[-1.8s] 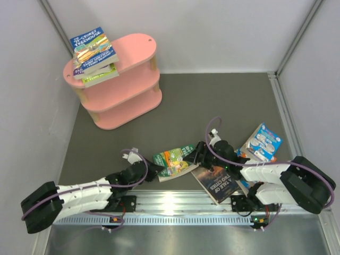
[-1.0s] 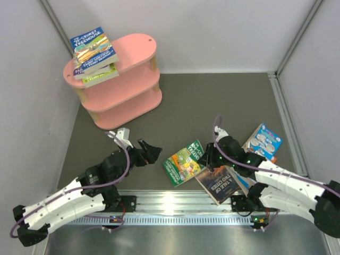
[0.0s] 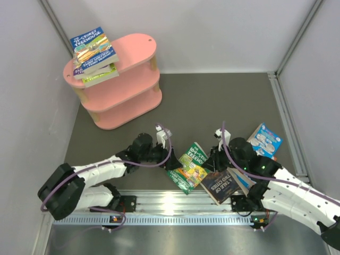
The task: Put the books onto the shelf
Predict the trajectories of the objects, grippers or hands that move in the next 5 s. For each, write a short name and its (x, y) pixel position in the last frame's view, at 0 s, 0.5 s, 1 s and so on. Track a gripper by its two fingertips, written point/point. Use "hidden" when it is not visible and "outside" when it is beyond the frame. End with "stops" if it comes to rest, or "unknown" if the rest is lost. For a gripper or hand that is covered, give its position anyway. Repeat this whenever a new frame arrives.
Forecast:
green Treehouse book: (190, 168) (191, 171) (192, 173) (196, 139) (153, 67) (102, 11) (92, 20) (88, 28) (89, 36) (90, 44) (88, 45)
robot's left gripper: (176, 160)/(183, 165) (181, 168)/(183, 170) (183, 172)/(184, 174) (185, 142)/(188, 144) (148, 55)/(152, 55) (79, 13)/(78, 9) (70, 24)/(69, 20) (77, 39)/(76, 35) (77, 50)/(77, 45) (74, 54)/(74, 37) (64, 57)/(63, 38)
robot's right gripper: (202, 165)/(205, 163) (204, 166)/(207, 165) (203, 165)/(206, 163) (208, 152)/(220, 150) (214, 159)/(225, 160) (212, 164)/(221, 165) (211, 165)/(220, 166) stops

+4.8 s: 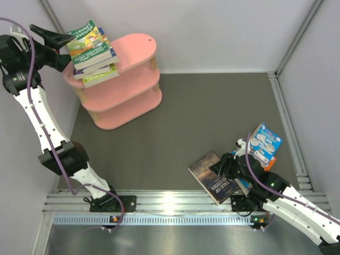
light blue Treehouse book: (262, 144) (262, 144) (262, 144) (262, 144) (262, 144) (262, 145) (263, 143) (245, 136) (211, 124) (209, 127) (206, 133)
robot's left gripper: (72, 55)/(72, 36) (59, 60)/(58, 41) (43, 52)/(51, 33) (82, 62)/(91, 49) (180, 103)/(198, 101) (190, 155)/(206, 156) (186, 164)/(201, 164) (182, 165)/(197, 165) (175, 155)/(190, 155) (163, 156)/(179, 155) (163, 156)/(180, 155)
robot's right gripper: (211, 167)/(220, 168) (211, 167)/(220, 168) (210, 168)/(220, 168) (208, 166)/(220, 166) (215, 139)/(233, 142) (249, 130)/(267, 140) (242, 138)/(259, 142) (250, 136)/(250, 136) (215, 114)/(215, 114) (216, 134)/(216, 134) (219, 133)/(218, 134)

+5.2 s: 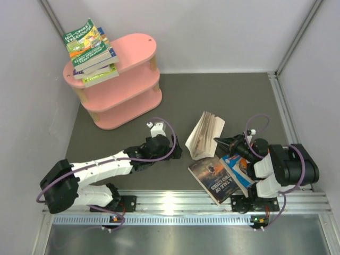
light blue Treehouse book: (205, 136) (199, 145) (199, 146) (199, 144) (198, 143) (178, 136) (143, 124) (125, 119) (123, 119) (122, 119) (122, 115)
robot's left gripper: (164, 152)/(181, 150) (169, 150)/(186, 150) (175, 153)/(192, 153) (182, 151)/(198, 151) (179, 154)/(195, 154) (148, 140)/(165, 138) (126, 148)/(143, 144) (125, 150)/(143, 145) (127, 150)/(146, 147) (128, 148)/(145, 146) (127, 140)/(143, 138)
robot's right gripper: (214, 139)/(214, 139) (210, 147)/(209, 152) (210, 144)/(209, 151) (205, 143)/(206, 148) (208, 147)/(208, 148) (190, 134)/(191, 135) (148, 122)/(149, 123) (127, 117)/(131, 121) (152, 122)/(156, 129) (170, 122)/(174, 129) (178, 122)/(180, 128)

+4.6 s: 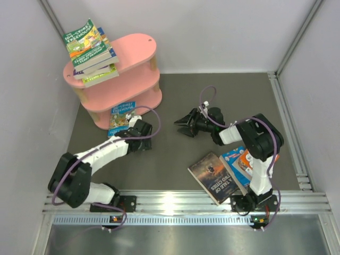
light blue Treehouse book: (122, 118) (123, 114) (123, 110) (123, 108) (124, 107) stops
orange book: (258, 159) (258, 159) (258, 159) (258, 159) (258, 159) (257, 160) (257, 160) (257, 160) (256, 160) (246, 154) (227, 147)
robot's left gripper: (129, 148)/(145, 146) (128, 136)/(144, 134) (133, 124)/(148, 121) (139, 120)/(152, 117) (143, 115)/(155, 112) (146, 109)/(157, 106) (159, 102)/(175, 101) (191, 144)/(207, 146) (190, 163)/(204, 166) (187, 164)/(201, 167) (186, 162)/(202, 164)
robot's right gripper: (174, 123)/(177, 129) (178, 122)/(180, 128) (182, 124)/(183, 130) (183, 127)/(184, 131) (185, 131)/(185, 132) (187, 131)/(187, 131) (190, 125)/(191, 128) (249, 123)/(259, 133) (270, 152)/(278, 167) (260, 149)/(267, 163) (243, 142)/(243, 143)

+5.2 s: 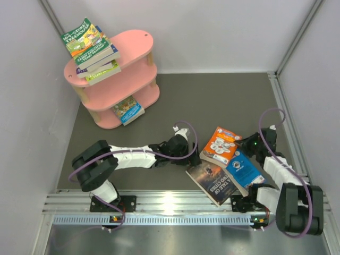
orange book: (220, 147) (194, 156) (201, 152) (204, 152) (199, 151) (183, 138) (178, 128) (179, 128) (181, 129) (181, 132) (180, 137)
robot's left gripper: (185, 161)/(201, 162) (170, 150)/(187, 153) (154, 139)/(173, 139) (177, 157)/(194, 159) (185, 167)/(202, 169) (145, 137)/(163, 136) (149, 147)/(166, 144) (159, 143)/(174, 137) (169, 134)/(178, 126) (169, 139)/(176, 130) (159, 146)/(169, 139)
robot's right gripper: (236, 144)/(237, 145) (209, 159)/(210, 160) (207, 153)/(219, 161) (231, 134)/(235, 137) (219, 143)/(220, 143) (191, 173)/(191, 173) (198, 130)/(214, 134) (187, 122)/(201, 125) (186, 129)/(191, 132) (186, 137)/(187, 139) (186, 140)/(187, 142)

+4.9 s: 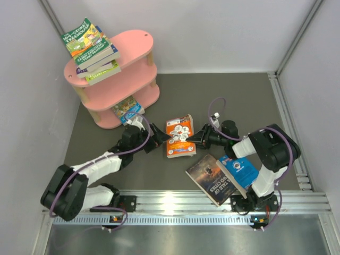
orange book: (181, 137) (178, 139) (172, 141) (166, 140) (161, 139) (153, 138) (140, 136) (150, 126) (154, 121) (150, 113) (139, 105)
robot's left gripper: (160, 144)/(170, 137) (159, 153)/(168, 145) (167, 146)/(168, 144) (159, 148)/(161, 146) (155, 143)/(158, 141) (146, 146)/(149, 144) (132, 147)/(135, 144) (127, 155)/(140, 145) (124, 155)/(138, 145) (109, 141)/(126, 131) (101, 144)/(119, 136)
robot's right gripper: (186, 140)/(187, 142) (184, 141)/(185, 144) (179, 145)/(179, 148) (170, 147)/(173, 157) (164, 151)/(165, 156) (160, 152)/(160, 154) (146, 146)/(147, 147) (154, 132)/(156, 133) (160, 132)/(162, 133) (154, 118)/(157, 119) (144, 111)/(146, 112)

